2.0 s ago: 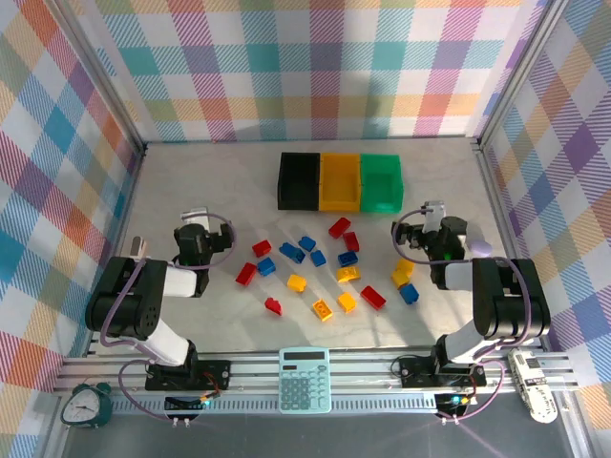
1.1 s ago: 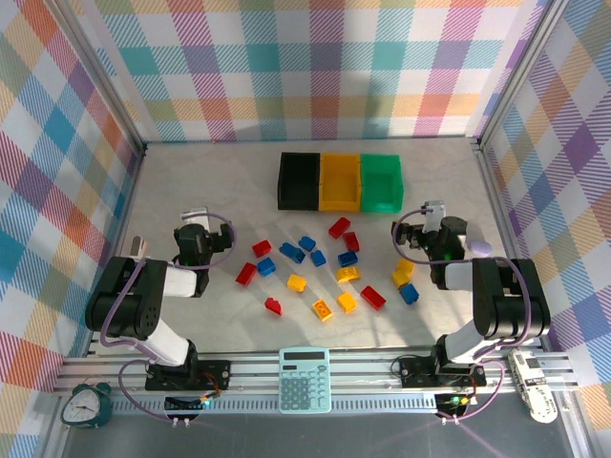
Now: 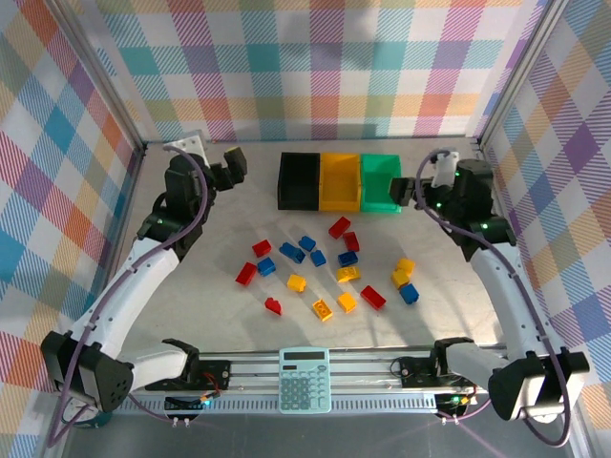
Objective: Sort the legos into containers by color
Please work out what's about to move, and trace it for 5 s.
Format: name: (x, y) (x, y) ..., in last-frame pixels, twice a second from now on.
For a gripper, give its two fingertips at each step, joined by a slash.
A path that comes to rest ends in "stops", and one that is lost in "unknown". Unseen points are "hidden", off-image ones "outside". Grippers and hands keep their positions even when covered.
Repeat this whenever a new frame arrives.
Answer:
red lego brick: (350, 241) (350, 241) (350, 241) (352, 242) (352, 237) (343, 210) (311, 181) (296, 180) stops
robot's left gripper: (194, 161)/(232, 151) (216, 182)/(253, 177) (218, 184)/(255, 180) (220, 185)/(257, 181) (219, 186)/(256, 183) (219, 189)/(256, 186) (223, 197)/(260, 193) (227, 207)/(263, 203) (264, 262)/(297, 267) (275, 274)/(305, 285) (282, 279)/(310, 290)
robot's right gripper: (395, 181)/(428, 180) (354, 230)/(376, 229) (347, 243)/(365, 241) (345, 242)/(360, 240) (348, 241)/(358, 239) (340, 205)/(349, 203) (301, 167)/(309, 166) (291, 167)/(307, 165) (341, 180)/(363, 179) (368, 207)/(392, 208) (370, 206)/(395, 208)

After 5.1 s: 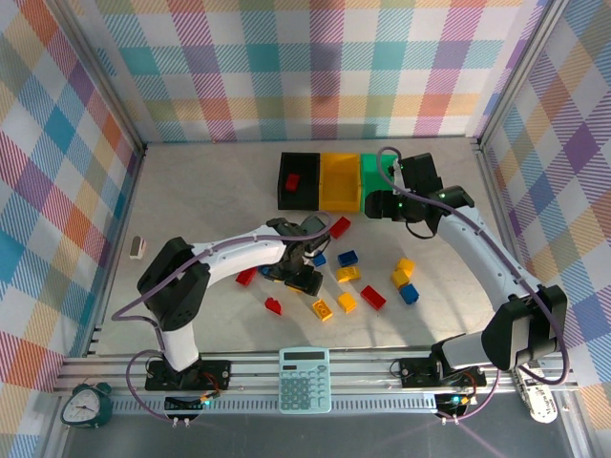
small yellow lego brick: (296, 282) (296, 283) (297, 280) (300, 265) hidden hidden hidden hidden (341, 178) stops
robot's left gripper: (282, 281)/(309, 291) (288, 283)/(308, 291) (291, 283)/(303, 288) (295, 248)/(307, 253) (323, 170)/(335, 173) (335, 164)/(347, 167) (336, 170)/(347, 173) (330, 168)/(350, 172) (301, 161)/(327, 166) (282, 181)/(308, 190) (295, 212)/(315, 224)
robot's right gripper: (371, 207)/(395, 208) (373, 208)/(397, 209) (376, 206)/(399, 207) (379, 213)/(403, 214) (384, 237)/(406, 240) (387, 251)/(409, 255) (394, 272)/(415, 278) (397, 285)/(419, 293) (399, 287)/(422, 296) (398, 292)/(422, 299) (388, 291)/(408, 297)

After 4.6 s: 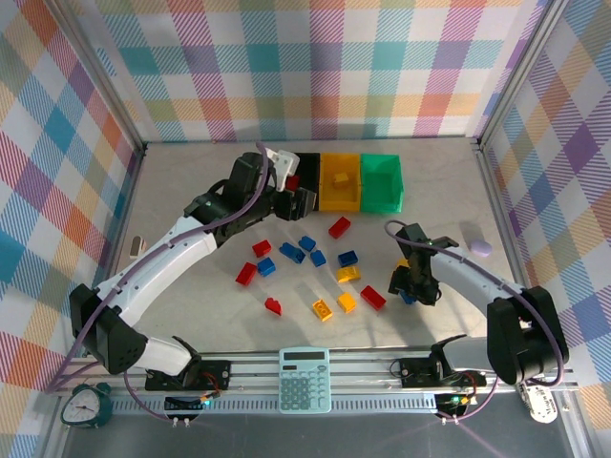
small blue lego brick: (408, 294) (399, 293) (395, 292) (392, 274) (385, 219) (381, 183) hidden hidden (380, 175) stops
robot's left gripper: (284, 187)/(310, 196) (295, 212)/(314, 225) (296, 217)/(314, 231) (295, 218)/(312, 233) (289, 222)/(308, 235) (282, 233)/(304, 240) (272, 239)/(297, 244) (281, 242)/(302, 245) (285, 249)/(302, 251) (292, 250)/(307, 252) (295, 252)/(307, 254)
robot's right gripper: (398, 292)/(420, 299) (385, 290)/(403, 296) (388, 290)/(403, 294) (389, 284)/(399, 286) (375, 216)/(384, 218) (379, 173)/(388, 175) (373, 174)/(390, 177) (366, 209)/(383, 211) (360, 235)/(377, 236) stops

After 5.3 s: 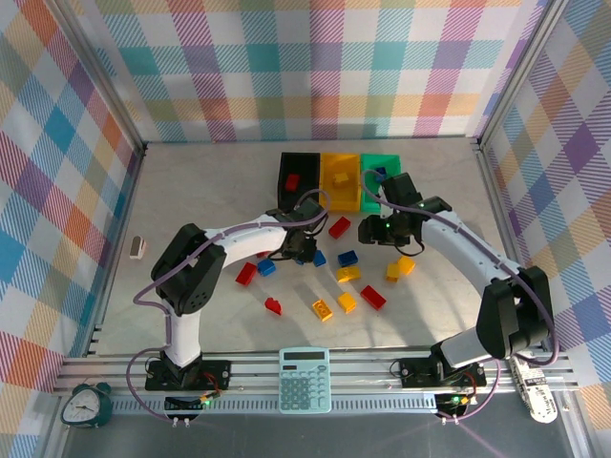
small yellow lego brick: (393, 273) (393, 273) (393, 273) (393, 273) (393, 273) (393, 273) (393, 273) (393, 273) (393, 273) (391, 272) (388, 262)
small blue lego brick: (300, 257) (301, 258) (307, 235) hidden hidden hidden (384, 193) stops
robot's left gripper: (297, 252)/(307, 255) (298, 254)/(304, 256) (307, 230)/(312, 231) (341, 188)/(345, 189) (365, 168)/(370, 169) (371, 178)/(382, 179) (359, 176)/(377, 179) (329, 188)/(349, 198) (306, 223)/(322, 239) (302, 234)/(317, 251) (302, 235)/(317, 251)
robot's right gripper: (363, 237)/(380, 238) (368, 239)/(385, 240) (379, 235)/(398, 238) (387, 235)/(405, 237) (392, 243)/(410, 246) (396, 250)/(415, 254) (397, 259)/(418, 265) (391, 265)/(411, 271) (385, 269)/(402, 274) (384, 273)/(396, 276) (382, 268)/(392, 270)

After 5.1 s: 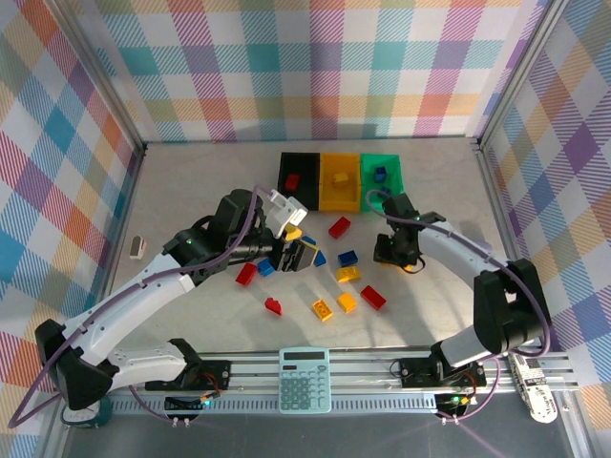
small yellow lego brick: (387, 259) hidden hidden hidden (346, 194) stops
robot's left gripper: (302, 235)/(317, 251) (300, 248)/(316, 260) (291, 249)/(307, 261) (287, 250)/(305, 262) (285, 255)/(304, 265) (305, 288)/(323, 302) (331, 286)/(347, 303) (339, 291)/(353, 307) (340, 294)/(349, 304) (332, 225)/(344, 233) (333, 182)/(346, 186)
robot's right gripper: (380, 258)/(390, 260) (362, 200)/(371, 201) (341, 176)/(349, 176) (333, 169)/(349, 169) (348, 196)/(364, 194) (365, 252)/(383, 250) (377, 290)/(394, 290) (380, 294)/(397, 294) (381, 293)/(398, 294) (380, 292)/(398, 293) (374, 280)/(392, 279)

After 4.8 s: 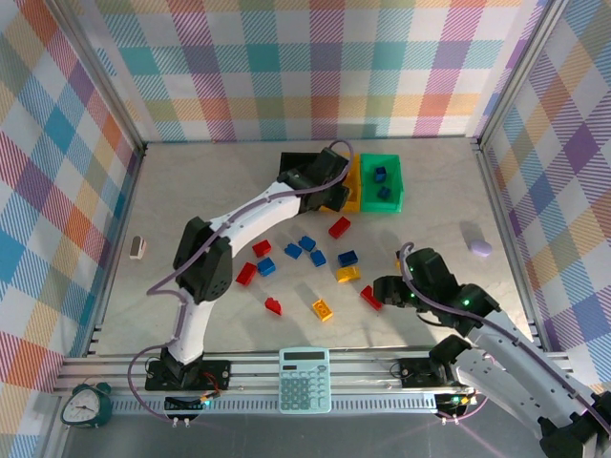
long red lego brick: (372, 298) (372, 298) (372, 298) (372, 298) (372, 298) (372, 298) (372, 298) (371, 296) (366, 286) (323, 215) (296, 175)
robot's left gripper: (328, 191)/(341, 196) (333, 171)/(345, 175) (323, 169)/(342, 175) (310, 176)/(330, 183) (283, 216)/(304, 224) (263, 242)/(286, 248) (287, 260)/(305, 273) (293, 266)/(310, 281) (292, 264)/(309, 280) (281, 251)/(302, 267) (253, 248)/(278, 256)
robot's right gripper: (376, 287)/(394, 287) (372, 275)/(391, 273) (371, 273)/(389, 272) (368, 280)/(386, 278) (359, 287)/(377, 284) (358, 292)/(377, 287) (360, 298)/(381, 293) (362, 298)/(379, 294) (362, 288)/(371, 286) (319, 211)/(327, 209) (294, 170)/(301, 169)

